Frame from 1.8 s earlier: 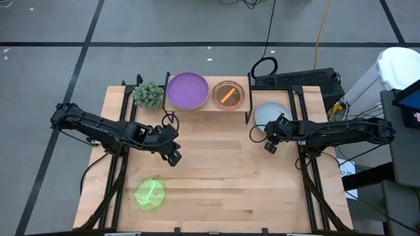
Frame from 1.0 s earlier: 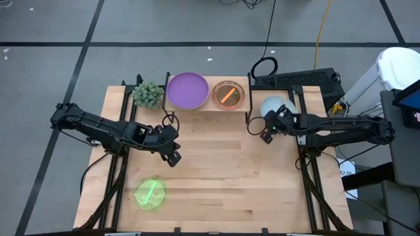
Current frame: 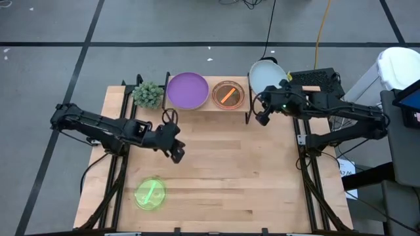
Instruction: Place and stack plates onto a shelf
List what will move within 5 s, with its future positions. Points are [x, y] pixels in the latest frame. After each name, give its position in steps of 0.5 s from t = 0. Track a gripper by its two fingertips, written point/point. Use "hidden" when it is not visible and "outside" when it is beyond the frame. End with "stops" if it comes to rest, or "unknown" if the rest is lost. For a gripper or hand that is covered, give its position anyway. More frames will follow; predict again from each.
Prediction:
light blue plate: [268, 79] [241, 94] [219, 108] [217, 118] [219, 121] [220, 120] [222, 120] [223, 118] [224, 116] [226, 113] [217, 85]
robot's left gripper: [185, 145]/[185, 146] [188, 111]/[190, 112] [183, 89]/[188, 88] [193, 106]/[198, 105] [199, 108]/[203, 107] [201, 112]/[205, 111] [203, 110]/[204, 110] [203, 110]/[204, 110] [206, 108]/[207, 108] [206, 106]/[207, 106] [197, 83]/[198, 83]
robot's right gripper: [259, 98]/[259, 98] [237, 109]/[237, 109] [216, 134]/[216, 134] [217, 141]/[217, 141] [222, 143]/[222, 143] [222, 142]/[222, 142] [224, 142]/[224, 142] [218, 145]/[218, 138] [208, 147]/[210, 136] [201, 136]/[205, 124] [228, 122]/[232, 110]

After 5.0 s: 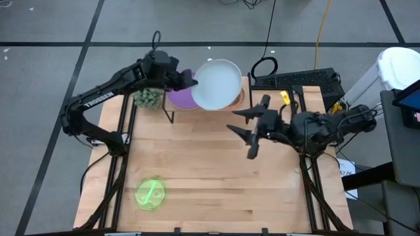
light blue plate: [217, 85] [195, 73] [185, 81] [185, 84] [185, 87] stops
robot's left gripper: [197, 83]/[198, 83] [177, 75]/[177, 74] [163, 80]/[164, 80] [168, 79]/[168, 79] [172, 88]/[173, 87] [166, 89]/[167, 89] [167, 88]/[168, 88] [166, 88]/[170, 87] [163, 88]/[170, 86] [160, 103]/[167, 103] [159, 135]/[163, 141]
robot's right gripper: [228, 122]/[232, 110] [253, 108]/[258, 97] [267, 93]/[273, 82] [268, 92]/[274, 82] [267, 91]/[274, 82] [259, 95]/[266, 85] [253, 95]/[260, 85] [253, 94]/[260, 85] [254, 94]/[261, 85] [256, 97]/[262, 87] [256, 99]/[262, 90]

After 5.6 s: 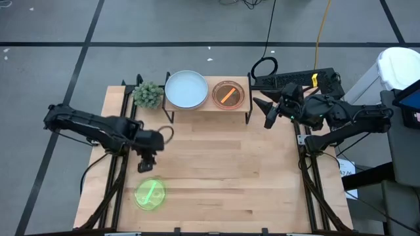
translucent green plate: [150, 194] [150, 194] [150, 194] [150, 194] [150, 194] [150, 196] [150, 197] [155, 197] [168, 197] [192, 181] [207, 162]
robot's left gripper: [156, 154]/[156, 163] [160, 169]/[157, 178] [161, 173]/[158, 182] [157, 173]/[153, 184] [155, 175]/[151, 186] [154, 179]/[152, 183] [153, 181]/[153, 181] [156, 180]/[156, 180] [163, 180]/[163, 180] [180, 167]/[180, 167] [191, 152]/[191, 152]
robot's right gripper: [254, 99]/[260, 92] [251, 101]/[256, 94] [251, 101]/[256, 94] [251, 102]/[256, 95] [251, 102]/[256, 95] [251, 102]/[256, 95] [251, 102]/[256, 95] [251, 103]/[256, 96] [251, 112]/[256, 106] [253, 122]/[257, 116] [251, 133]/[255, 128]

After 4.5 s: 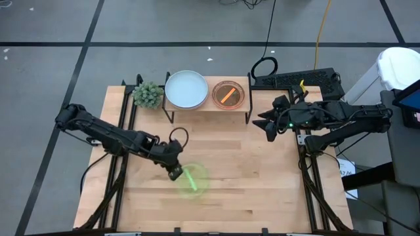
translucent green plate: [192, 181] [207, 162] [216, 149] [217, 144] [218, 139] [223, 137] [223, 136] [223, 135] [224, 136] [226, 137] [228, 134]
robot's left gripper: [180, 167]/[180, 167] [191, 152]/[191, 152] [200, 146]/[200, 146] [200, 143]/[200, 143] [200, 138]/[200, 138] [207, 139]/[207, 139] [206, 137]/[206, 137] [206, 137]/[206, 137] [208, 138]/[208, 138] [209, 141]/[213, 141] [210, 136]/[216, 137]
robot's right gripper: [253, 122]/[257, 116] [251, 133]/[255, 128] [250, 139]/[253, 133] [250, 138]/[254, 134] [248, 134]/[252, 131] [238, 138]/[242, 134] [236, 134]/[240, 131] [238, 130]/[238, 129] [239, 128]/[239, 128] [239, 129]/[239, 129] [242, 125]/[242, 125]

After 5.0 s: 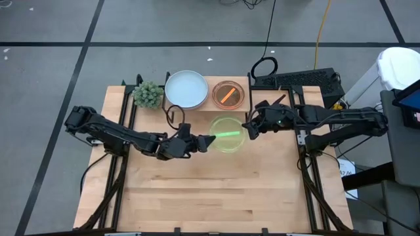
translucent green plate: [228, 134] [231, 123] [229, 100] [229, 95] [229, 90] [228, 87] [228, 89] [228, 91] [228, 93] stops
robot's left gripper: [210, 136]/[216, 137] [202, 119]/[208, 121] [187, 110]/[192, 114] [175, 109]/[180, 116] [175, 113]/[180, 122] [175, 113]/[180, 122] [175, 113]/[180, 122] [174, 113]/[180, 121] [174, 113]/[180, 121] [174, 113]/[179, 122] [177, 118]/[179, 123]
robot's right gripper: [242, 125]/[242, 125] [247, 116]/[247, 116] [246, 99]/[246, 99] [246, 86]/[246, 86] [246, 82]/[246, 82] [242, 87]/[242, 87] [241, 88]/[241, 88] [243, 88]/[243, 88] [243, 90]/[244, 90] [243, 89]/[246, 89] [249, 85]/[251, 84]

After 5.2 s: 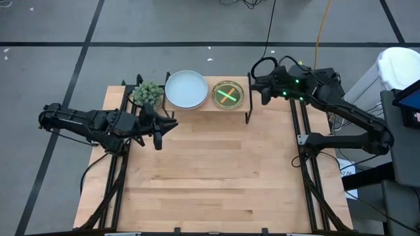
robot's left gripper: [178, 121]/[179, 124] [178, 121]/[179, 125] [179, 121]/[179, 122] [181, 127]/[181, 127] [184, 140]/[184, 140] [181, 144]/[181, 144] [178, 141]/[178, 141] [174, 140]/[174, 141] [170, 140]/[170, 140] [164, 134]/[164, 135] [160, 134]/[160, 134]
robot's right gripper: [252, 85]/[254, 83] [253, 96]/[253, 96] [265, 102]/[265, 102] [269, 111]/[269, 111] [260, 126]/[260, 126] [260, 141]/[260, 141] stops

